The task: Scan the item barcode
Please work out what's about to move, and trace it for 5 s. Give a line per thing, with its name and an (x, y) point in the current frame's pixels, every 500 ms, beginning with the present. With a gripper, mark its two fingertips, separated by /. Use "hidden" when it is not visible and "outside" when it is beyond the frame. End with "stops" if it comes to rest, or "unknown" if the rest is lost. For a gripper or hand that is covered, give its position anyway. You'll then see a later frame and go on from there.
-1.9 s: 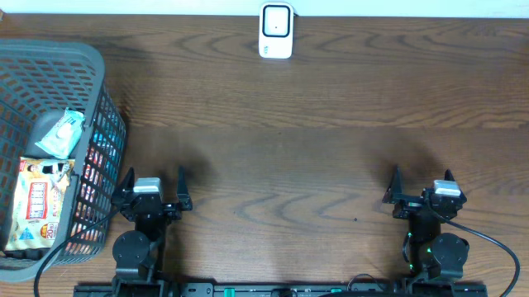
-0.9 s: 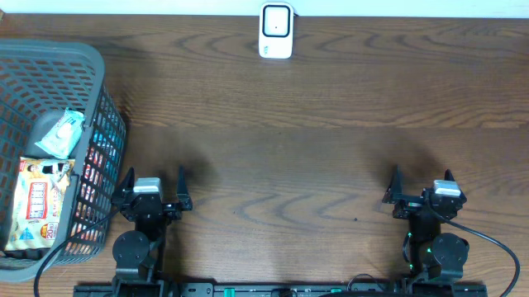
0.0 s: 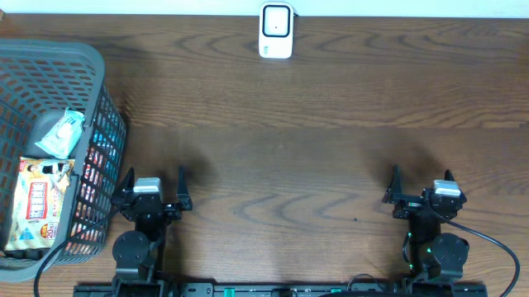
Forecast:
robot's left gripper: (134, 169)/(179, 168) (136, 169)/(181, 169) (136, 169)/(181, 169) (138, 170)/(181, 168) (140, 170)/(183, 168) (142, 162)/(187, 163) (135, 131)/(185, 134) (38, 115)/(92, 84) outside/(6, 129) (47, 225)/(39, 187) (70, 245)/(55, 214)

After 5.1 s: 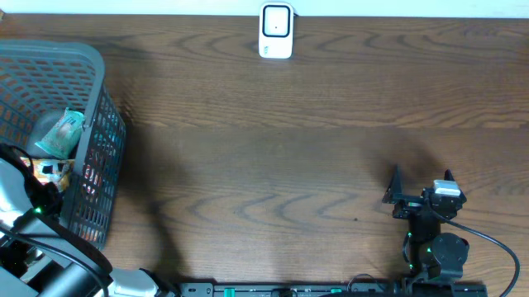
small orange tissue pack: (84, 234) (84, 234) (84, 234) hidden (155, 121) (232, 133) (249, 145) (258, 149) stops
robot's left gripper: (73, 246)/(58, 216) (86, 250)/(76, 232) (75, 235)/(74, 233) outside (154, 111)/(155, 107) (230, 129)/(233, 127) (237, 141)/(240, 139) (249, 153)/(263, 145) (237, 160)/(269, 145) (211, 122)/(252, 101) (80, 147)/(116, 106)

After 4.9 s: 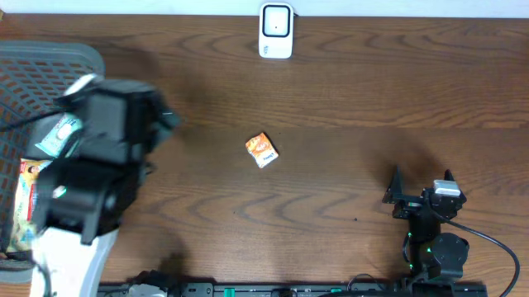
large yellow printed packet: (40, 205) (40, 205) (40, 205) (40, 205) (40, 205) (40, 205) (40, 205) (28, 183) (16, 161) (43, 102) (175, 72)
robot's left gripper: (110, 138)/(150, 102) (2, 191)/(21, 136) (30, 219)/(30, 173) (47, 217)/(51, 178) (46, 206)/(70, 172) (41, 220)/(69, 188) (47, 222)/(57, 208) (55, 208)/(56, 206) (7, 155)/(8, 153) (52, 94)/(54, 93) (200, 87)/(201, 87)

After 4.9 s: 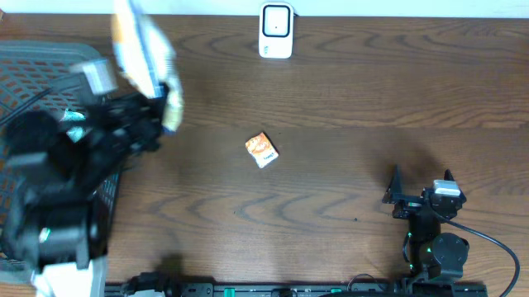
small orange tissue pack: (262, 150) (262, 150) (253, 151) (244, 152) (236, 153) stops
large yellow printed packet: (149, 64) (279, 103) (284, 118) (289, 132) (293, 147) stops
robot's left gripper: (173, 86)/(174, 86) (282, 117)/(283, 118) (302, 136)/(303, 135) (290, 143)/(324, 134) (277, 121)/(312, 110) (229, 93)/(264, 80) (119, 88)/(165, 69) (14, 166)/(27, 115) (34, 191)/(35, 144) (90, 201)/(77, 163) (97, 199)/(83, 163)

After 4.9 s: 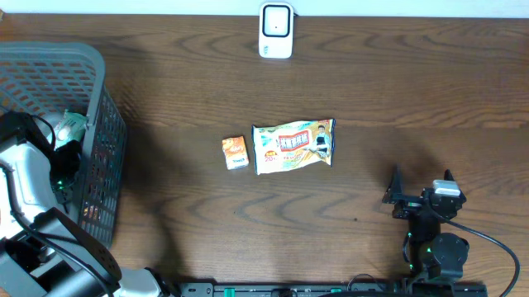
red snack bar: (92, 179) hidden hidden hidden (69, 160) (50, 143) (37, 105) (83, 67) (190, 68) (256, 95) (269, 116)
light teal wipes packet: (64, 136) (67, 135) (71, 135) stops
robot's left gripper: (97, 200)/(84, 164) (100, 201)/(86, 166) (107, 191)/(97, 168) (97, 183)/(97, 182) (75, 179)/(74, 178) (52, 159)/(52, 157) (4, 90)/(4, 88) (94, 47)/(94, 46) (218, 59)/(219, 58) (273, 95)/(275, 94) (275, 125)/(277, 124)

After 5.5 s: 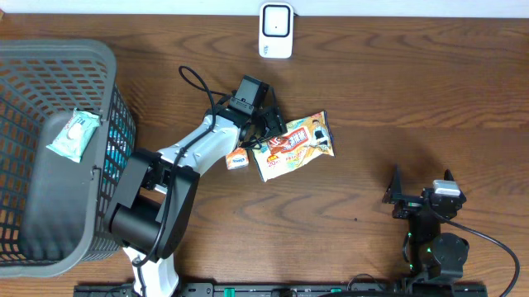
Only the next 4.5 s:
light teal wipes packet: (74, 135) (74, 135) (74, 135) (74, 135) (74, 135) (74, 135) (76, 134) (58, 115) (103, 89) (226, 104)
robot's left gripper: (262, 135)/(284, 125) (259, 129)/(288, 119) (220, 102)/(262, 93) (61, 127)/(101, 90) (22, 182)/(35, 140) (58, 163)/(75, 131) (68, 157)/(78, 139) (62, 142)/(63, 140) (59, 104)/(60, 101) (219, 113)/(221, 112)

